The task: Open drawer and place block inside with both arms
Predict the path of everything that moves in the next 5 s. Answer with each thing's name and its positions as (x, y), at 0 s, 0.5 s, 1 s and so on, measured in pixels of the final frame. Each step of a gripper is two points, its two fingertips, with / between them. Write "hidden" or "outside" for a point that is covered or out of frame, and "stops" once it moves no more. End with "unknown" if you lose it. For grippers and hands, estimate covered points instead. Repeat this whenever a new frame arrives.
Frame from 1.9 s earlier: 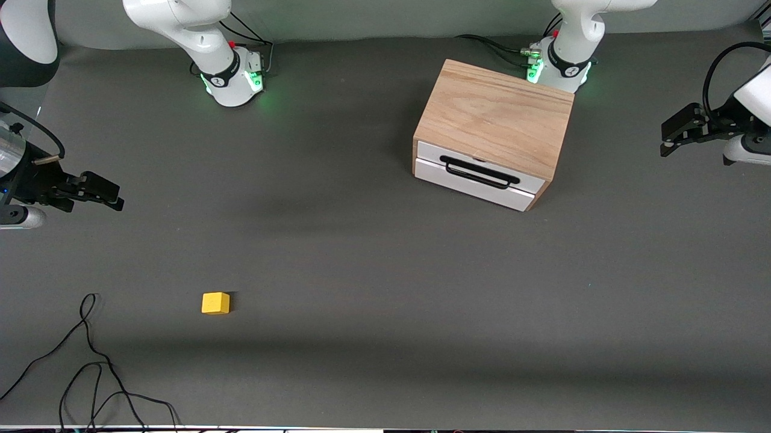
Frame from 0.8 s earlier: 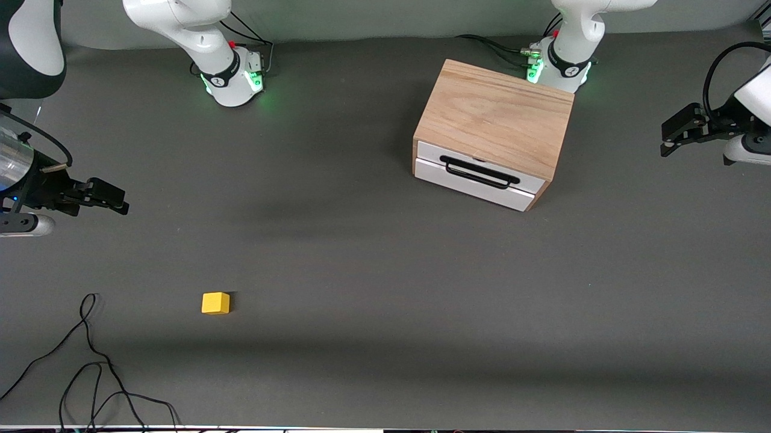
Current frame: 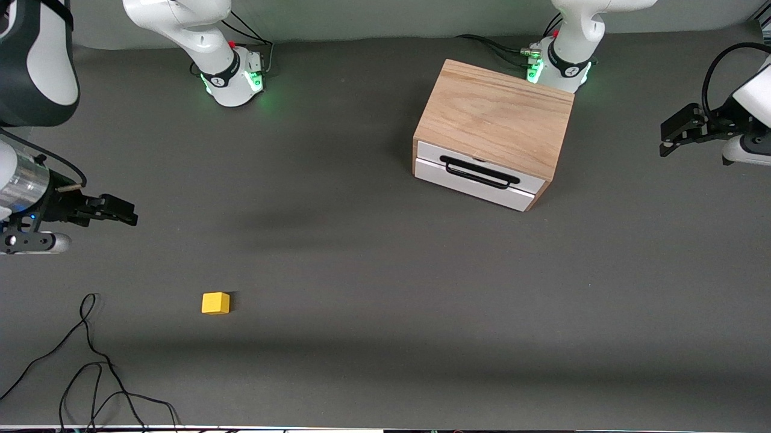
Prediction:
robot's left gripper: (665, 152)/(724, 160) (658, 155)/(716, 159) (601, 172)/(645, 151) (525, 203)/(549, 167) (486, 220)/(502, 184) (473, 212)/(487, 178) (469, 207)/(483, 175) (470, 208)/(483, 177) (477, 223)/(489, 191) (477, 241)/(488, 209) (474, 245)/(485, 213)
robot's right gripper: (90, 222)/(134, 221) (101, 232)/(143, 231) (108, 238)/(150, 237) (113, 248)/(154, 247) (121, 258)/(161, 258) (142, 286)/(180, 286) (167, 303)/(203, 302) (185, 306)/(219, 305) (194, 303)/(226, 301) (200, 302)/(230, 301) (205, 306)/(223, 305)

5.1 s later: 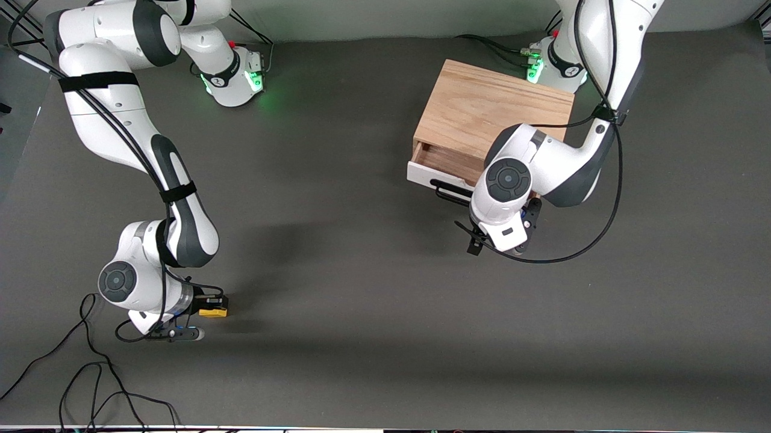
yellow block: (213, 306) (213, 309) (208, 310) (210, 303) (226, 292) (246, 278) (354, 206) (422, 164) (440, 157) stops
robot's left gripper: (474, 246)/(485, 214) (485, 242)/(496, 208) (483, 234)/(495, 199) (474, 228)/(487, 195) (503, 216)/(517, 177) (550, 187)/(584, 151) (589, 177)/(640, 159) (622, 167)/(681, 160) (641, 155)/(699, 158) (658, 154)/(714, 159) (642, 143)/(699, 149)
robot's right gripper: (205, 307)/(223, 306) (204, 312)/(223, 311) (199, 312)/(218, 311) (202, 300)/(223, 301) (203, 295)/(224, 296) (231, 278)/(254, 280) (347, 197)/(370, 202) (421, 150)/(443, 154) (430, 159)/(451, 165) (431, 158)/(451, 164) (423, 157)/(458, 168)

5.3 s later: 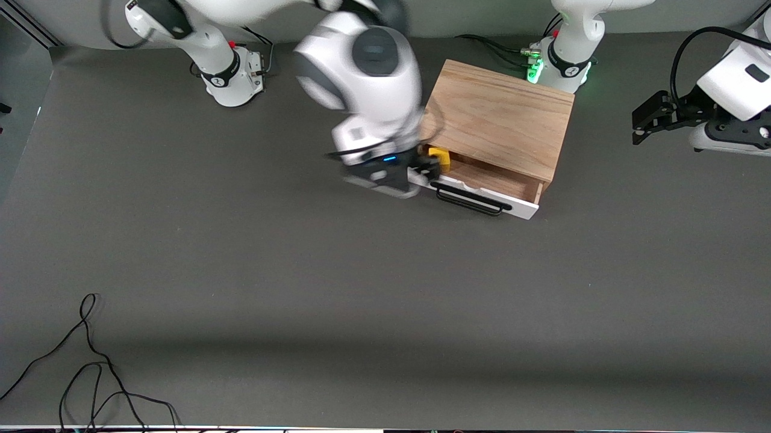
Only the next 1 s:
robot's right gripper: (390, 169)/(429, 181) (194, 225)/(237, 237) (83, 226)/(129, 232)

